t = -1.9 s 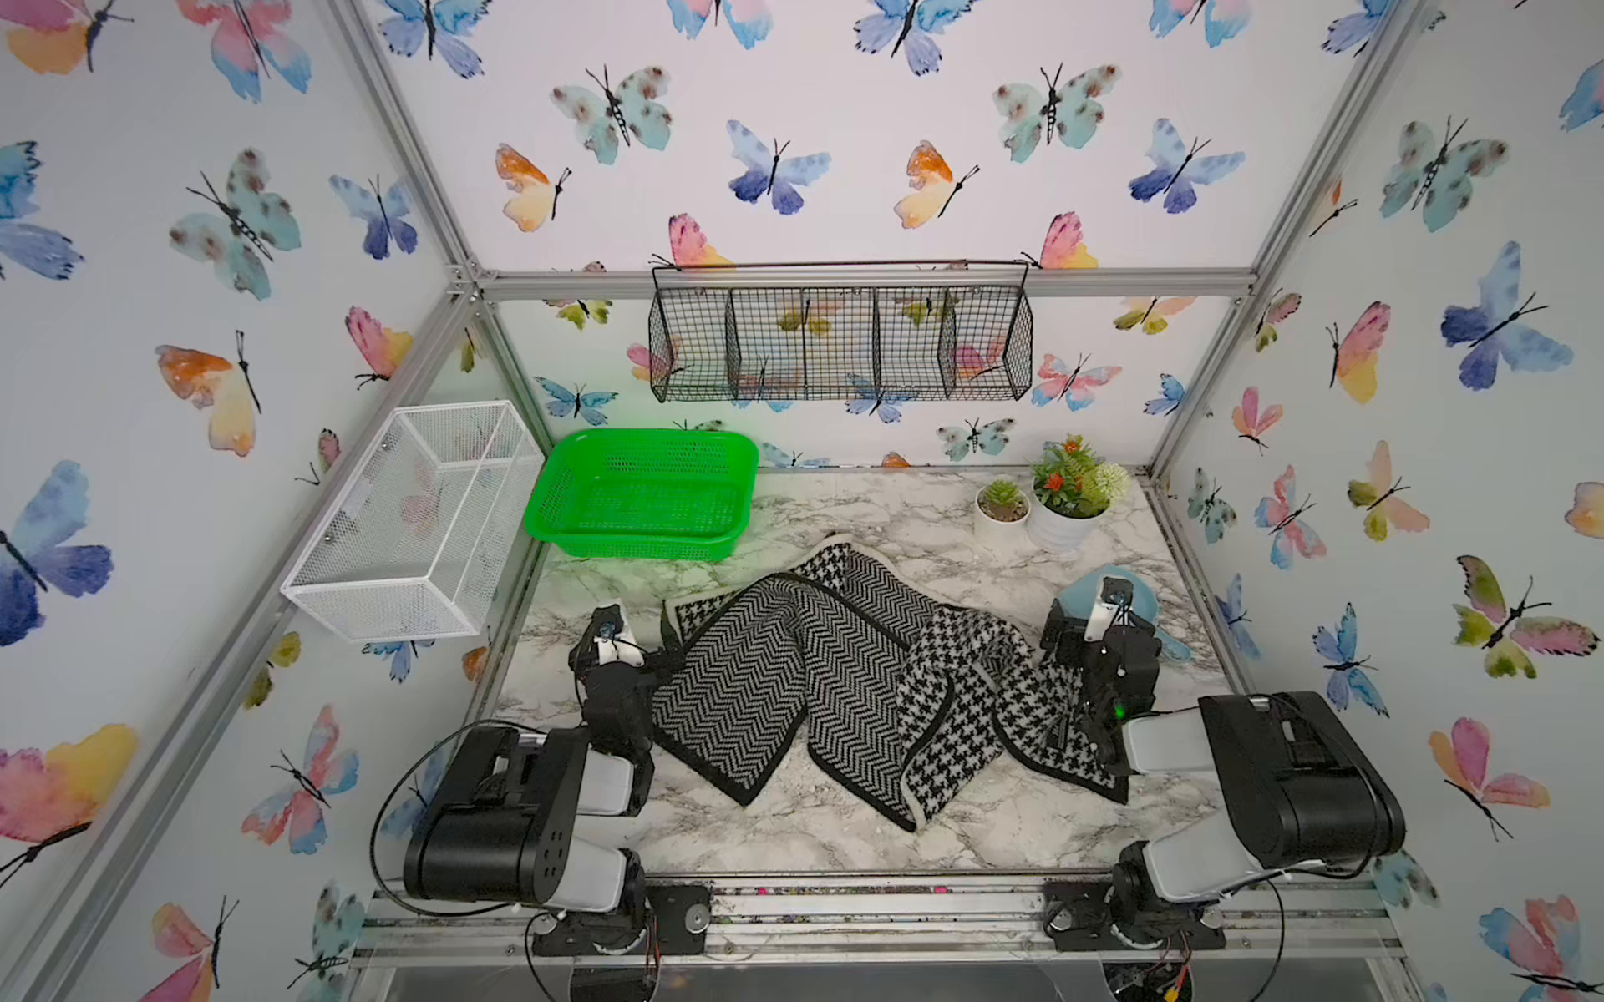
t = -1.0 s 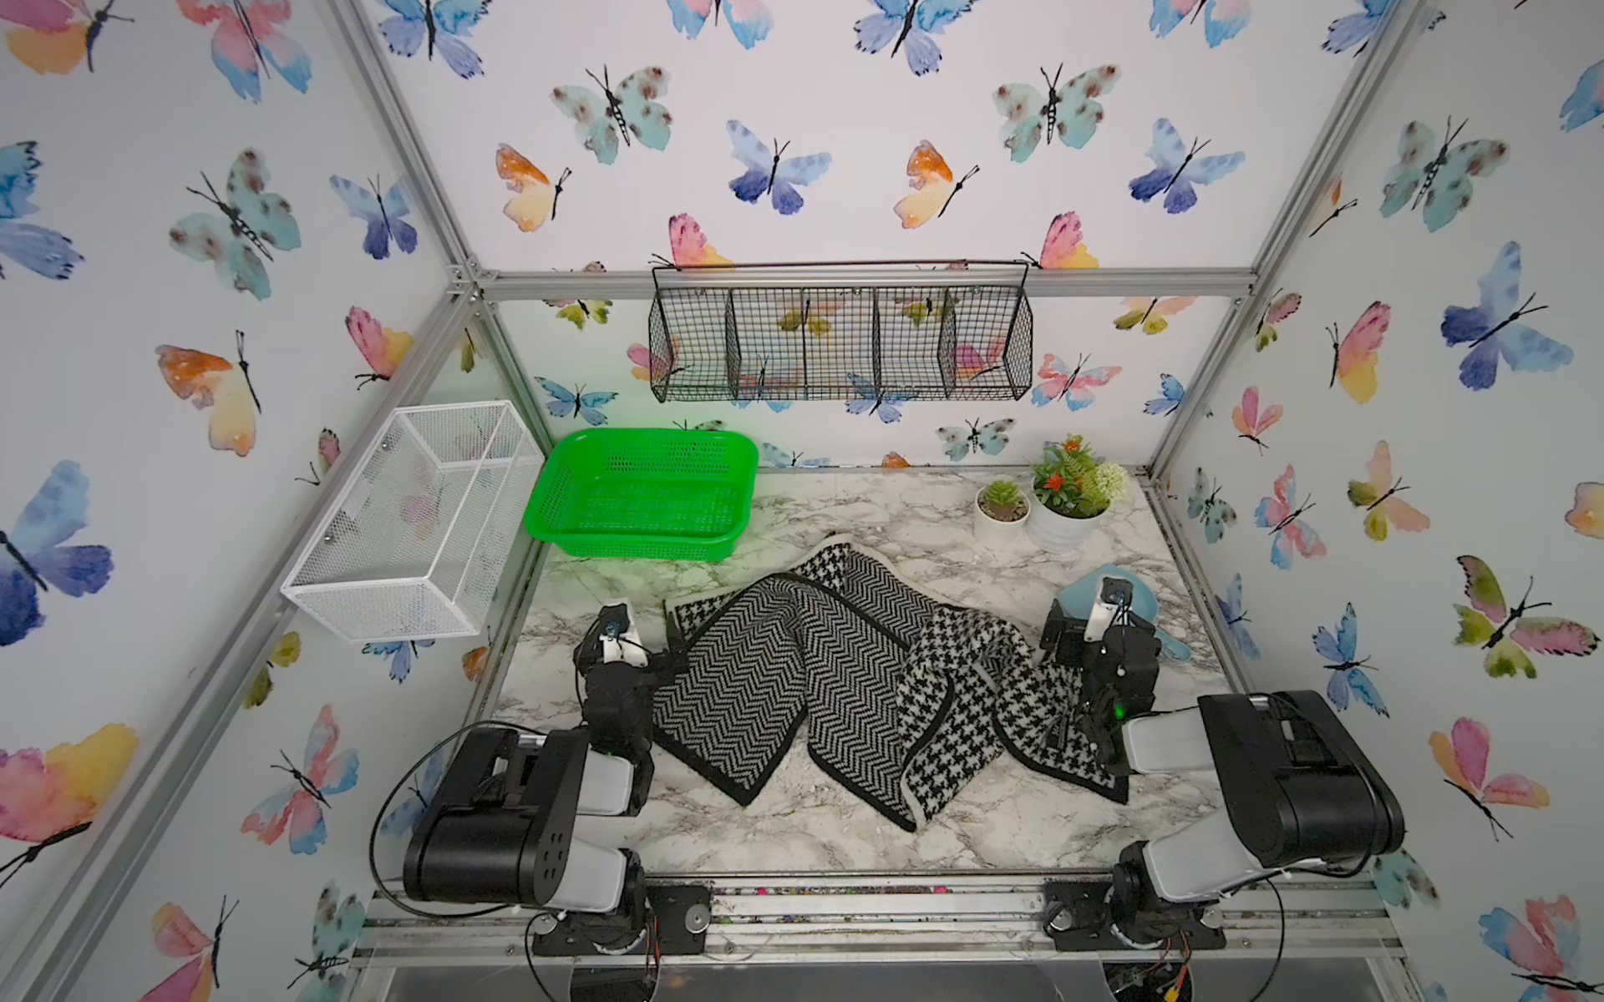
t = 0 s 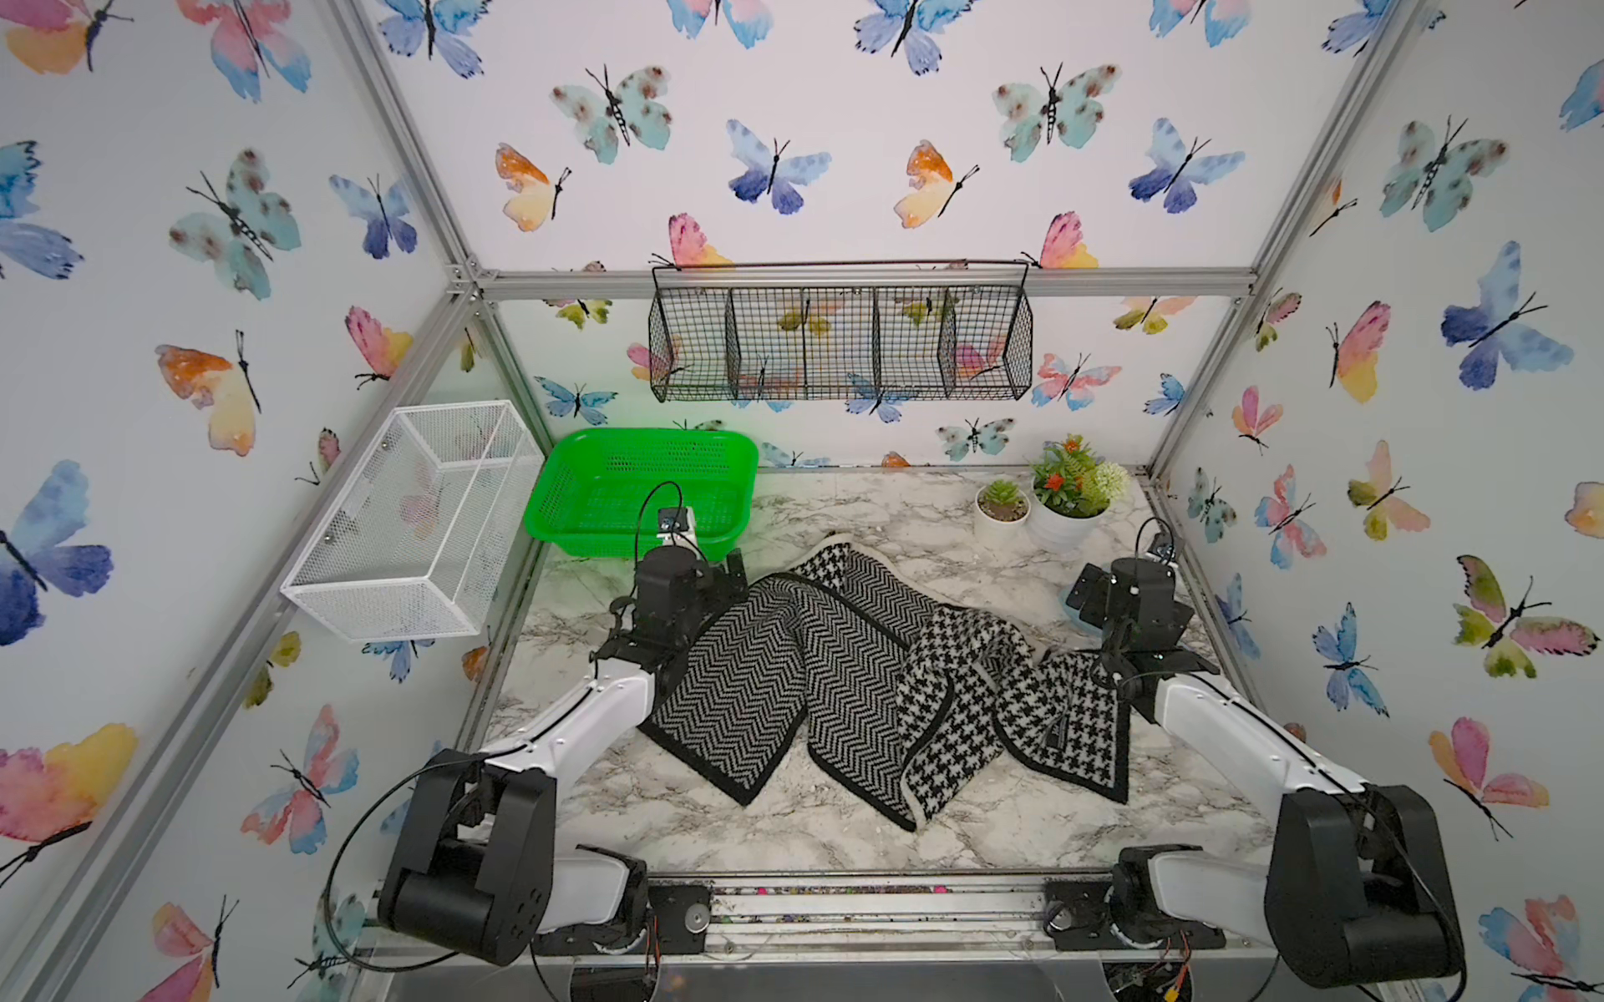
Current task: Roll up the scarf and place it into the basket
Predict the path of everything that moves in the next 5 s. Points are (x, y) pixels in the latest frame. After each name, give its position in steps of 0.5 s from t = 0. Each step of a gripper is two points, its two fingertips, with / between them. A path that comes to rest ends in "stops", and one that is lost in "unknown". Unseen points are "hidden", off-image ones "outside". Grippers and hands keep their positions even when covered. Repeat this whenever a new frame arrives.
black and white patterned scarf: (875, 679) (875, 679) (875, 679) (875, 679) (875, 679) (881, 677) (885, 674) (885, 672) (885, 668) (892, 659) (910, 641)
robot's left gripper: (669, 560)/(733, 553) (691, 729)/(738, 685) (680, 742)/(726, 691) (676, 773)/(726, 724) (691, 767)/(710, 750) (703, 749)/(705, 747) (691, 665)/(693, 663) (674, 656)/(676, 654) (670, 658)/(672, 656) (652, 658)/(654, 656) (615, 645)/(617, 643)
robot's right gripper: (1097, 570)/(1160, 599) (1089, 604)/(1152, 636) (1082, 620)/(1143, 652) (1071, 619)/(1130, 652) (1068, 619)/(1127, 651) (1092, 621)/(1151, 658) (1118, 661)/(1155, 686) (1105, 699)/(1127, 714) (1115, 698)/(1116, 698) (1147, 580)/(1148, 581) (1229, 486)/(1230, 487)

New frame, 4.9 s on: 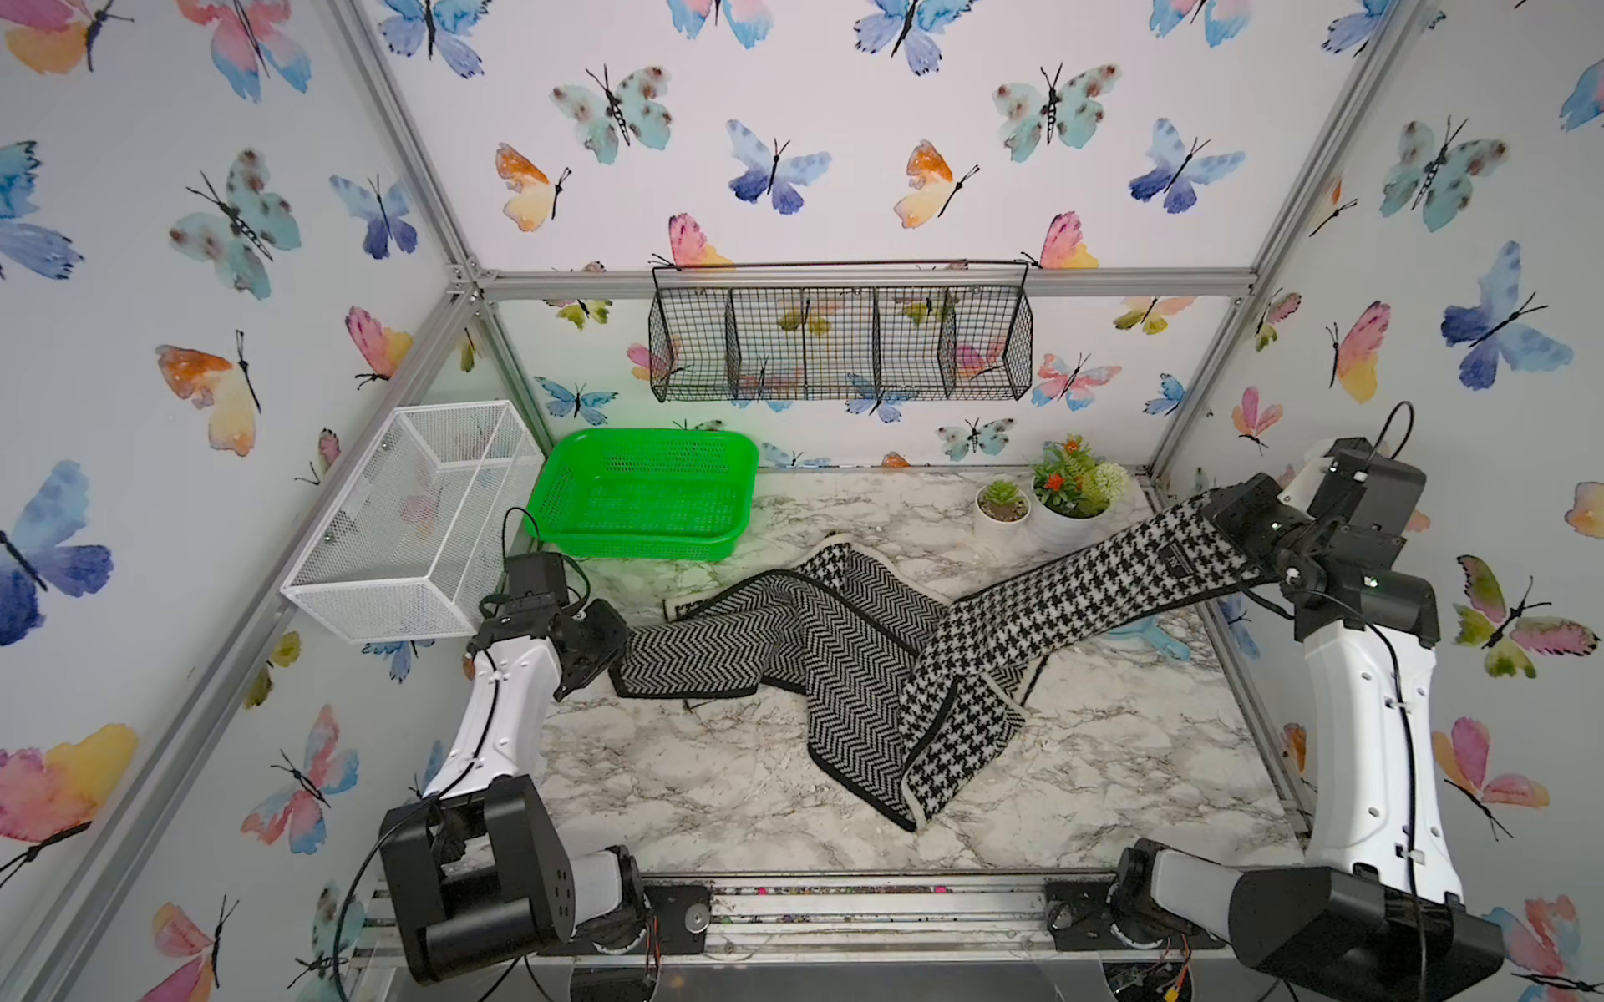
black and white patterned scarf: (907, 641) (925, 641) (931, 641) (945, 641) (943, 641) (934, 641) (967, 637) stops
robot's left gripper: (619, 645)/(621, 643) (599, 652)/(601, 651) (621, 694)/(622, 692) (626, 718)/(626, 716) (578, 713)/(579, 710) (548, 687)/(548, 685) (526, 689)/(526, 687) (540, 671)/(539, 668) (568, 658)/(564, 635) (592, 628)/(590, 594) (580, 634)/(577, 600)
robot's right gripper: (1220, 496)/(1221, 496) (1327, 384)/(1328, 385) (1314, 372)/(1315, 372) (1338, 355)/(1339, 356) (1401, 327)/(1401, 327) (1524, 294)/(1525, 295) (1547, 280)/(1547, 281) (1528, 282)/(1528, 283) (1509, 296)/(1509, 297) (1481, 308)/(1481, 309) (1459, 307)/(1460, 308)

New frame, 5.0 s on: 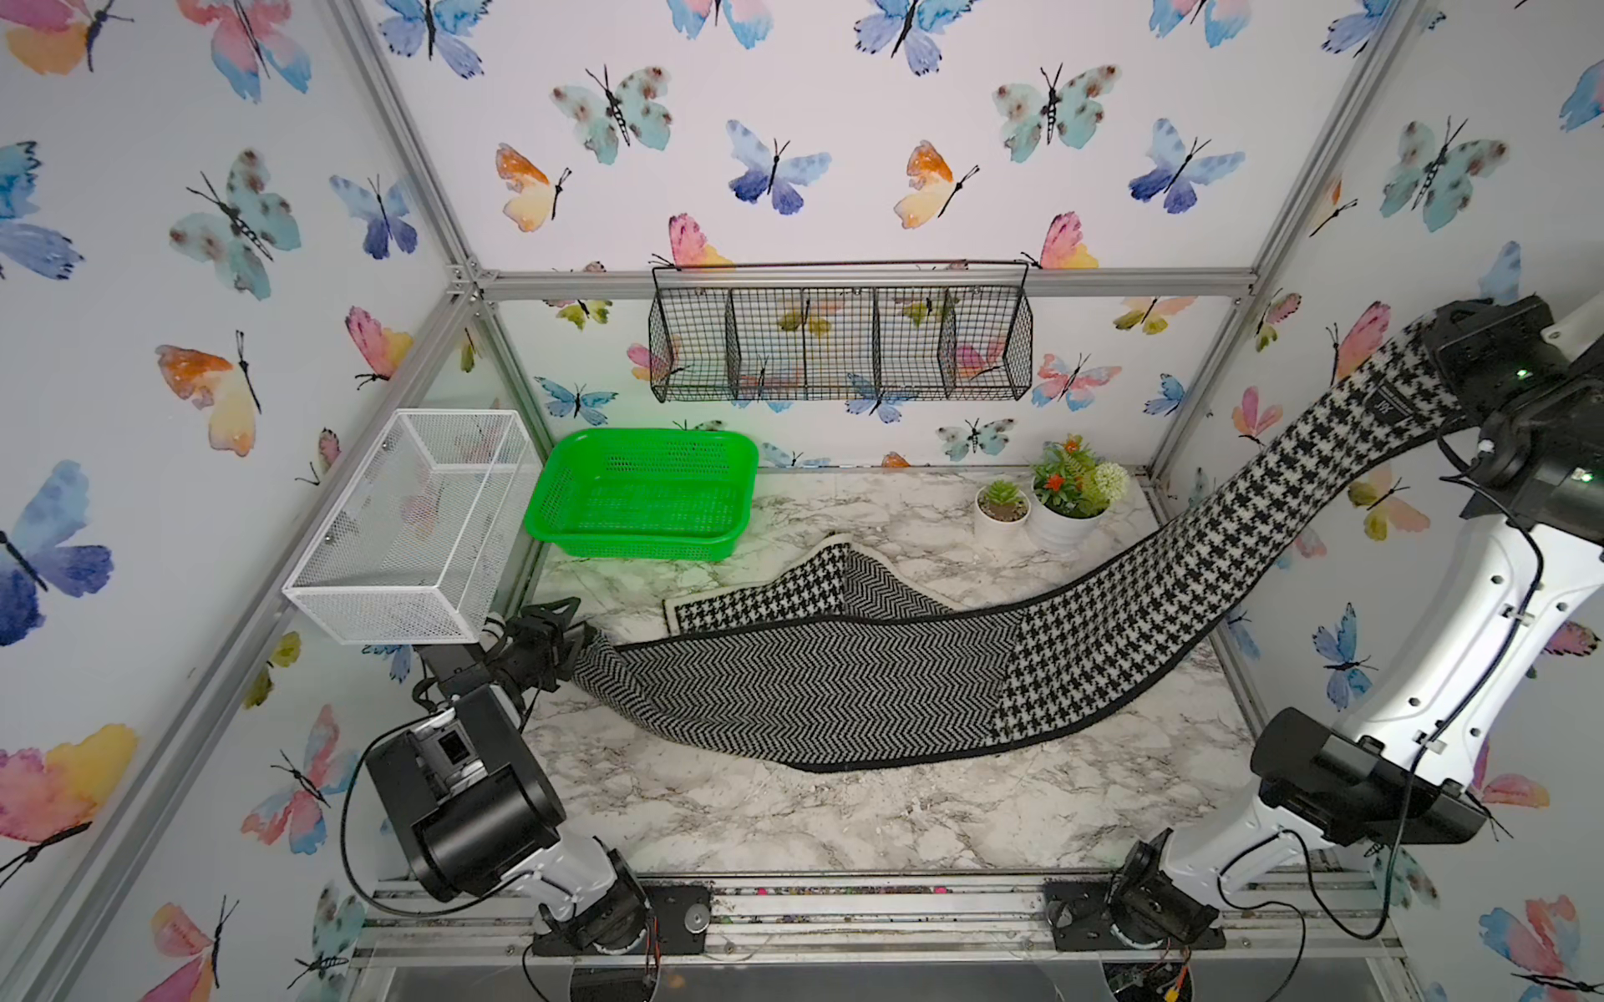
black and white patterned scarf: (970, 636) (967, 639) (962, 641) (961, 641) (960, 641) (960, 641) (958, 642) (953, 644) (937, 647) (929, 650) (924, 651)
robot's left gripper: (580, 634)/(577, 600) (553, 683)/(548, 648) (576, 703)/(572, 670) (577, 691)/(576, 670) (582, 687)/(582, 674) (581, 683)/(581, 679) (577, 673)/(577, 671) (569, 689)/(569, 686) (543, 724)/(544, 717) (544, 754)/(558, 686) (675, 689)/(707, 644)
robot's right gripper: (1459, 307)/(1460, 308) (1441, 315)/(1442, 316) (1422, 329)/(1423, 330) (1416, 327)/(1417, 328) (1411, 328)/(1411, 329) (1409, 329)/(1410, 329) (1408, 330)/(1408, 330) (1407, 331)/(1407, 331) (1401, 334)/(1401, 335) (1395, 336)/(1397, 340) (1338, 346)/(1339, 347)

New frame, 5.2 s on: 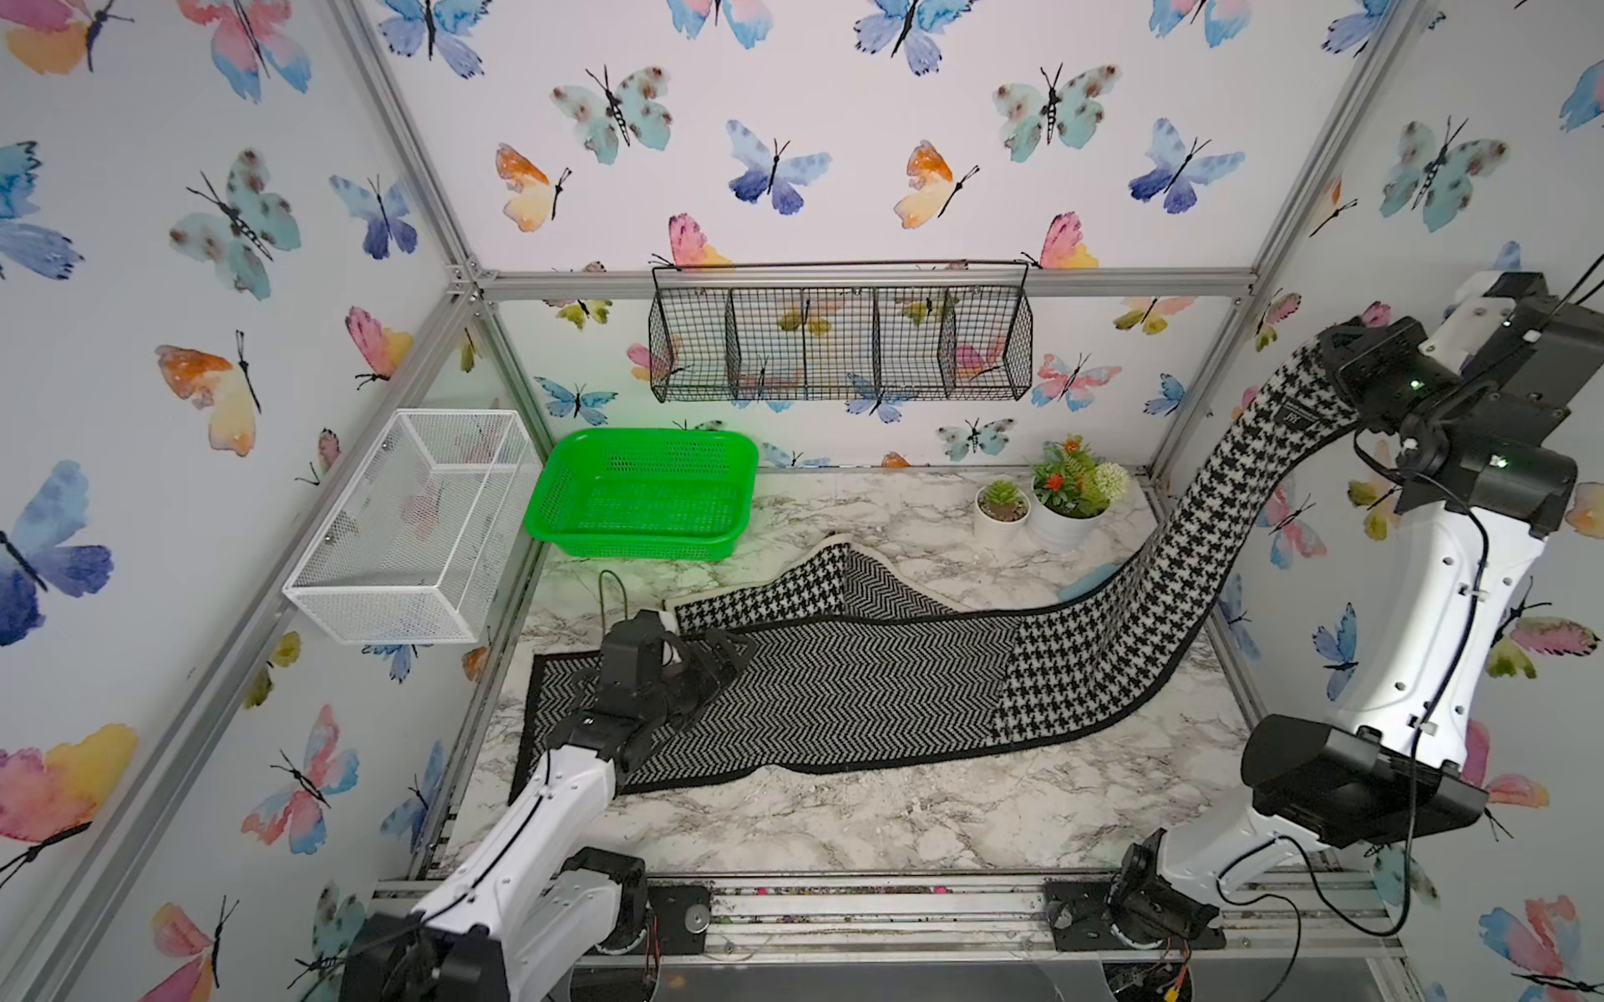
black and white patterned scarf: (922, 651) (930, 650) (952, 646) (979, 653) (949, 659) (911, 662) (883, 665) (865, 668) stops
robot's left gripper: (718, 685)/(754, 644) (893, 640)/(941, 617) (1016, 658)/(1071, 643) (1119, 681)/(1179, 673) (1009, 659)/(1064, 644) (992, 647)/(1046, 631) (986, 670)/(1040, 655) (965, 689)/(1020, 675) (914, 707)/(968, 692) (889, 690)/(943, 675) (885, 694)/(938, 679)
robot's right gripper: (1333, 330)/(1333, 330) (1346, 298)/(1346, 299) (1371, 287)/(1371, 287) (1377, 275)/(1377, 275) (1315, 287)/(1315, 288) (1195, 323)/(1196, 323) (1005, 370)/(1005, 371) (912, 420)/(913, 420) (872, 471)/(873, 471) (864, 449)/(865, 449) (849, 452)/(849, 452)

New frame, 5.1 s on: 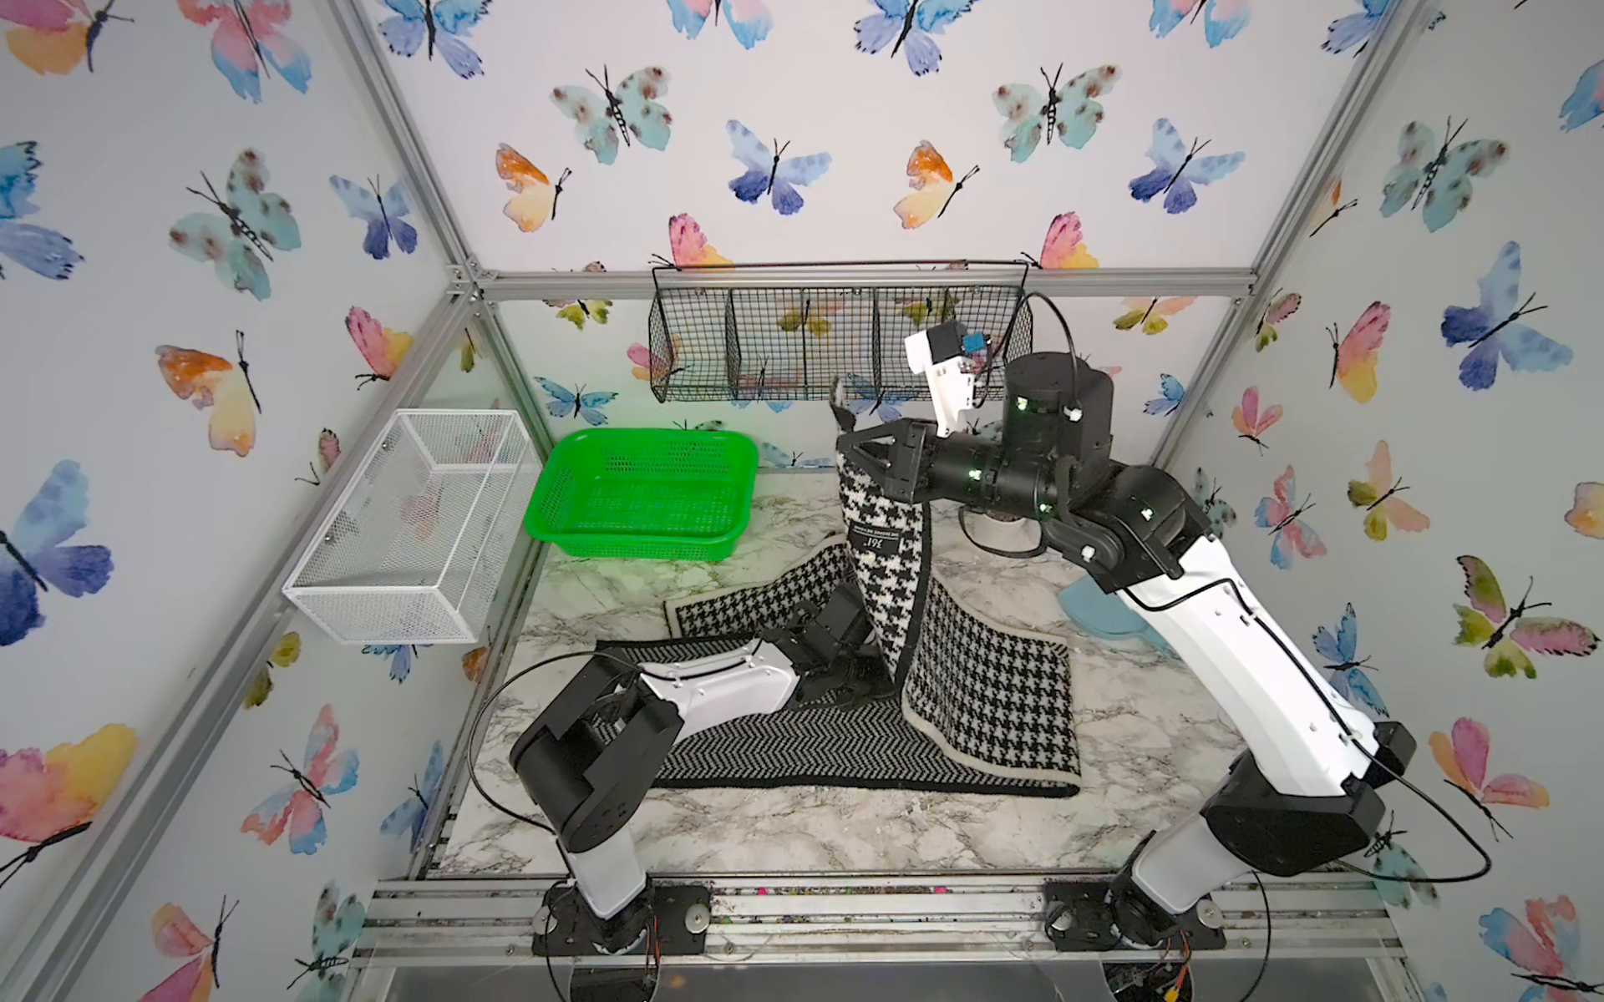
robot's left gripper: (885, 692)/(939, 678) (883, 693)/(937, 678) (938, 708)/(997, 701) (932, 710)/(992, 701) (924, 686)/(983, 677) (884, 717)/(942, 706) (831, 704)/(890, 691) (743, 709)/(803, 688) (672, 714)/(732, 680) (642, 707)/(700, 664) (636, 704)/(694, 660)
robot's right gripper: (839, 452)/(840, 452) (817, 485)/(818, 485) (851, 473)/(852, 472) (849, 493)/(850, 492) (845, 480)/(845, 480) (828, 510)/(829, 510) (800, 534)/(801, 533) (767, 565)/(768, 565) (708, 620)/(709, 620) (670, 634)/(671, 634) (648, 628)/(649, 628)

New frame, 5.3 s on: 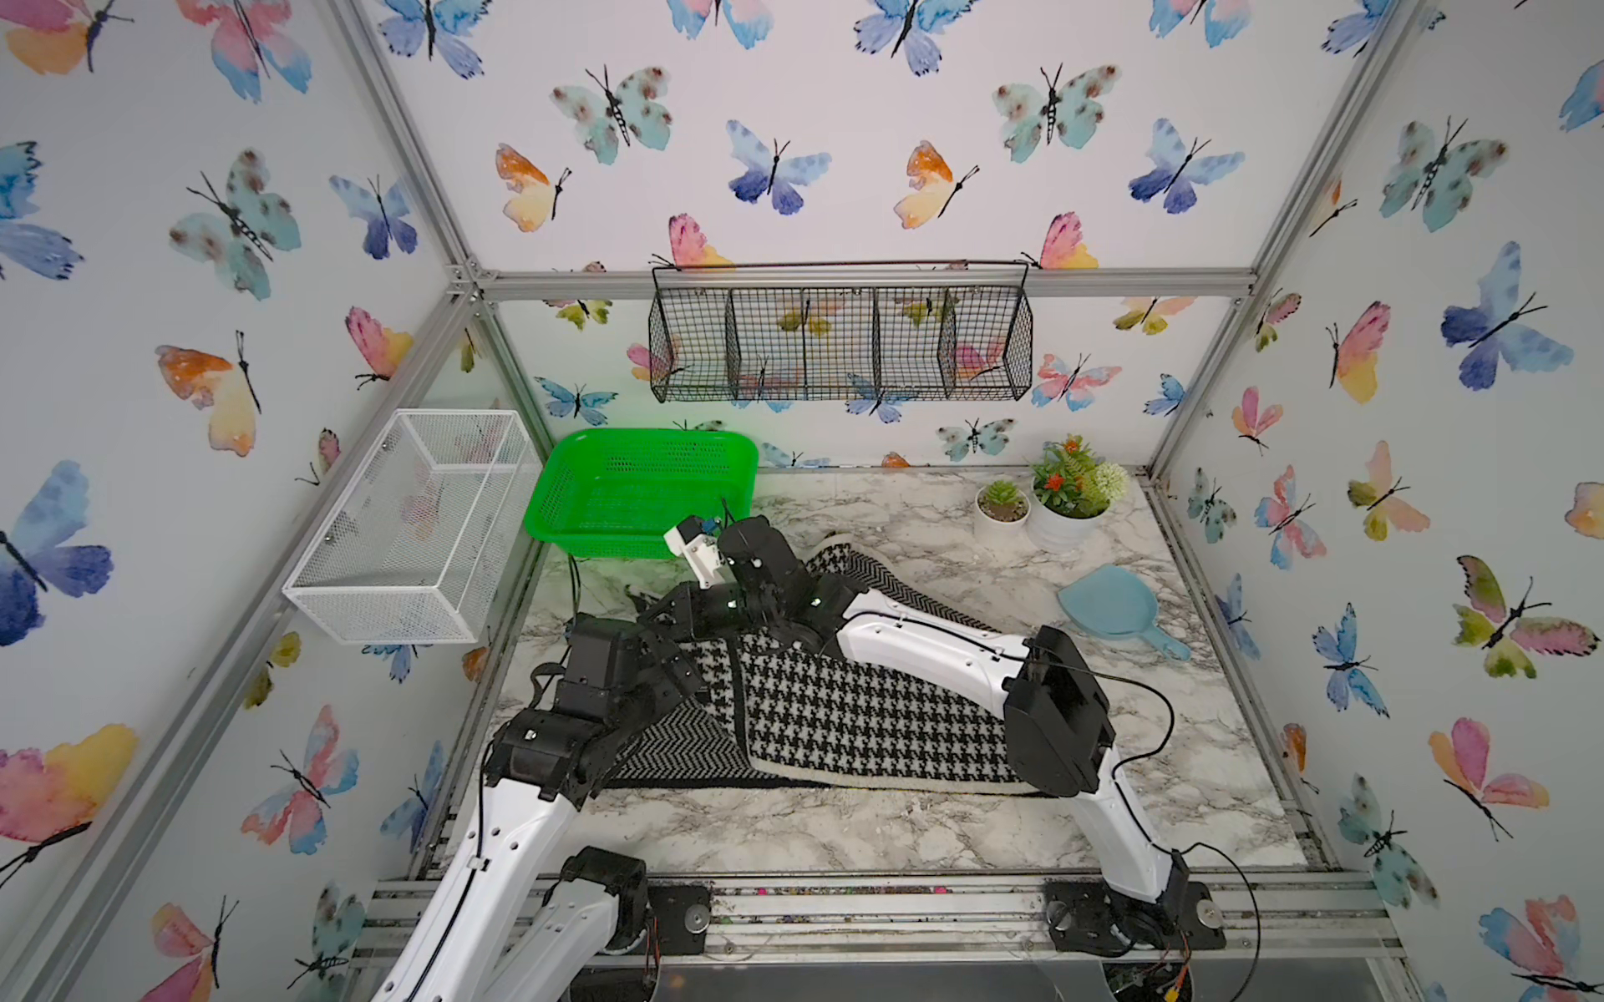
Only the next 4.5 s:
black and white patterned scarf: (830, 689) (828, 689) (827, 689) (827, 689) (827, 689) (827, 691) (829, 691) (830, 691) (831, 691) (865, 690)
robot's left gripper: (633, 707)/(691, 662) (627, 712)/(686, 665) (632, 713)/(690, 668) (631, 703)/(688, 658) (632, 701)/(689, 656) (630, 690)/(687, 644) (665, 667)/(720, 629) (690, 661)/(743, 627) stops
robot's right gripper: (632, 627)/(632, 627) (624, 634)/(625, 634) (617, 647)/(618, 648) (607, 676)/(607, 676) (601, 672)/(603, 672) (608, 686)/(630, 691) (779, 569)/(829, 567) (1003, 629)/(1061, 647) (1036, 670)/(1046, 674) (1100, 660)/(1101, 660)

